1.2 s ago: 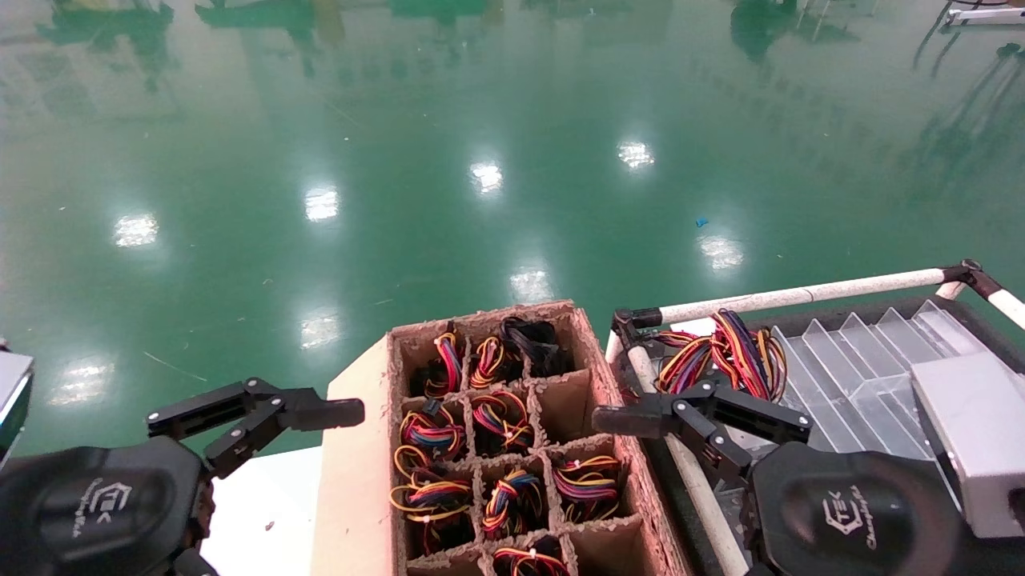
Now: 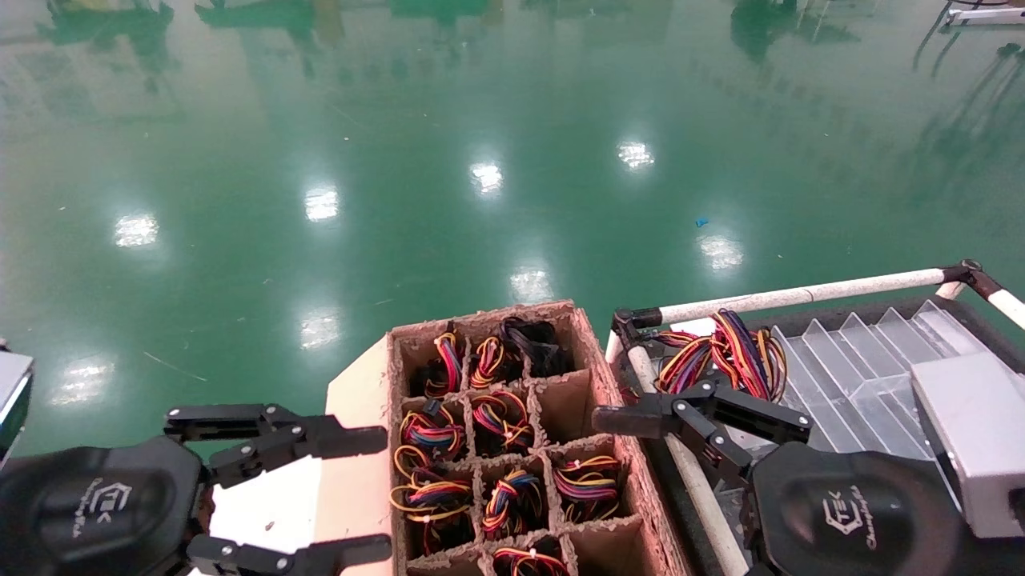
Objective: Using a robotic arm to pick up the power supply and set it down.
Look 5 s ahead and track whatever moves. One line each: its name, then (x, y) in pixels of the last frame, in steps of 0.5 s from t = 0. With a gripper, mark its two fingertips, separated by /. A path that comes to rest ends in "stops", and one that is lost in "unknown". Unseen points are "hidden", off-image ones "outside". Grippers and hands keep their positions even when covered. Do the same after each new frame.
grey power supply with black cables: (536, 352) (536, 352) (536, 352) (536, 352) (536, 352) (536, 352) (539, 345) (542, 336) (557, 299) (712, 259) (846, 267)
robot's left gripper: (378, 548)/(381, 431) (391, 506)/(392, 461) (393, 488)/(393, 477) (393, 487)/(394, 478) (393, 495)/(393, 470) (386, 528)/(387, 444) (366, 572)/(372, 417) outside/(364, 408) stops
robot's right gripper: outside/(606, 447) (586, 539)/(603, 417) (569, 418)/(601, 348) (553, 399)/(584, 341) (524, 373)/(551, 327) (522, 359)/(537, 334) (531, 345)/(535, 338) (539, 302)/(542, 299) (573, 215)/(575, 212) (723, 90)/(727, 86) (946, 61)/(951, 57)

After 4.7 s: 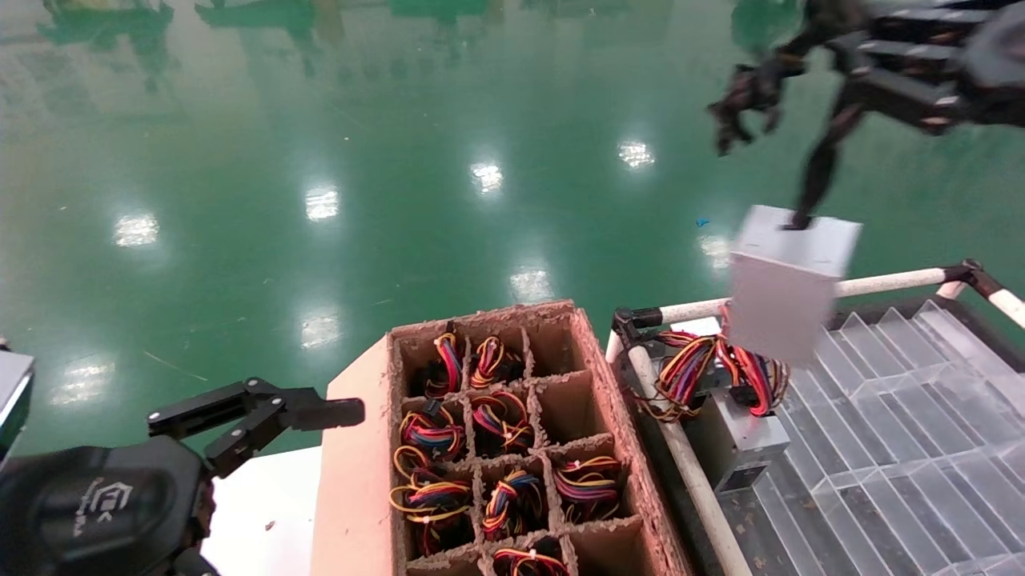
grey power supply with black cables: (786, 245) (885, 282) (924, 363) (905, 422) (861, 453) (811, 469) (758, 459) (768, 467) (778, 478) stops
robot's right gripper: (822, 56)/(826, 52) (987, 96)/(992, 92) (1008, 207)/(1012, 203) (977, 296)/(981, 293) (924, 348)/(927, 344) (841, 368)/(843, 365) (788, 358)/(791, 356) (811, 368)/(813, 365) (837, 388)/(839, 385) (842, 398)/(846, 394) (837, 403)/(853, 390)

